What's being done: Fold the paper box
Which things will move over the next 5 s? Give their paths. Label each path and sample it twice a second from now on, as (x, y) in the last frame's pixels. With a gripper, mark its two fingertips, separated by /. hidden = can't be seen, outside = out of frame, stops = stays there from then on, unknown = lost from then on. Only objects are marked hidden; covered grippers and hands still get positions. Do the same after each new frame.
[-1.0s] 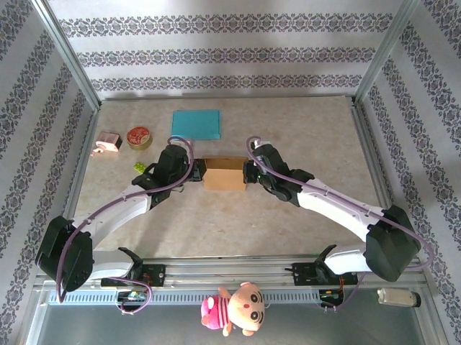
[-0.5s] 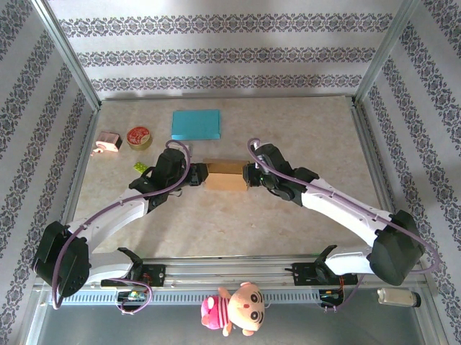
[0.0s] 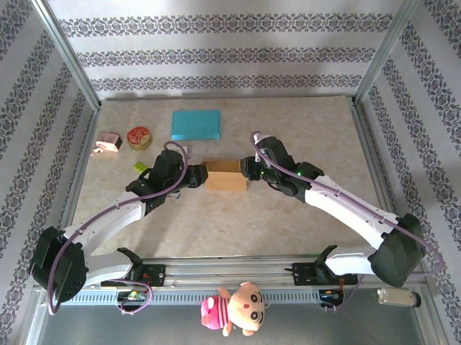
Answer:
brown cardboard box: (225, 174) (225, 173) (225, 173) (226, 173) (226, 172) (226, 172) (226, 172) (226, 172) (236, 171) (245, 170) (255, 168)
robot's left gripper: (197, 171)/(206, 171) (196, 167)/(205, 166) (195, 153)/(202, 150) (205, 160)/(206, 159) (199, 163)/(205, 160) (196, 163)/(205, 159) (200, 163)/(207, 161) (202, 167)/(206, 166) (186, 199)/(201, 195) (208, 217)/(220, 214) (237, 167)/(247, 165)
robot's right gripper: (244, 163)/(251, 162) (244, 151)/(254, 151) (245, 155)/(251, 157) (248, 162)/(250, 163) (247, 160)/(252, 160) (248, 162)/(258, 164) (245, 163)/(254, 164) (241, 163)/(249, 164) (255, 198)/(275, 200) (237, 215)/(250, 219) (263, 169)/(273, 174)

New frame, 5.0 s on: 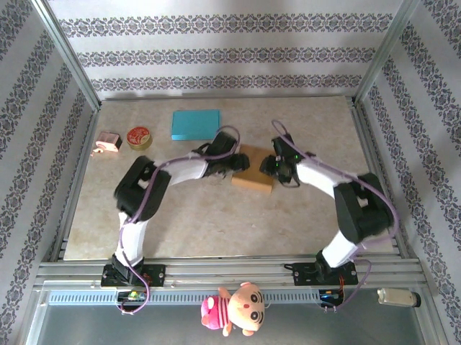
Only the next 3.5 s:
brown cardboard box: (255, 168) (248, 129) (247, 117) (249, 118) (248, 129) stops
robot's left gripper: (237, 169)/(247, 166) (230, 122)/(240, 118) (228, 118)/(242, 113) (218, 90)/(236, 85) (160, 139)/(185, 137) (121, 180)/(148, 175) (125, 172)/(149, 167) (134, 160)/(158, 158)
robot's right gripper: (262, 170)/(273, 175) (255, 120)/(265, 125) (248, 108)/(265, 113) (259, 85)/(279, 89) (278, 129)/(301, 133) (301, 164)/(325, 168) (298, 157)/(321, 158) (296, 156)/(320, 156)

